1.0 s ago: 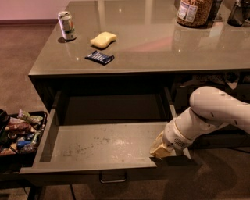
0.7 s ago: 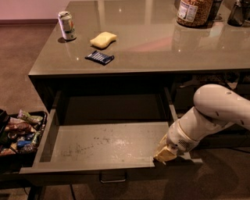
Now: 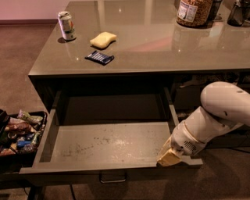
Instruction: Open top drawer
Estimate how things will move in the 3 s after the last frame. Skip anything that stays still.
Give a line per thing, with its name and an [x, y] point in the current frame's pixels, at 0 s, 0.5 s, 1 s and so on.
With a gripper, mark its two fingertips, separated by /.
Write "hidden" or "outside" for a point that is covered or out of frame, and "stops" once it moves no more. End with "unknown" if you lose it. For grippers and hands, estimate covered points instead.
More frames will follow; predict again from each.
robot gripper: [158, 162]/[157, 160] [153, 152]/[152, 149] [149, 131]/[149, 129] [156, 124]/[156, 122] [163, 118]/[164, 116] [158, 127]/[172, 108] [153, 136]/[180, 100]

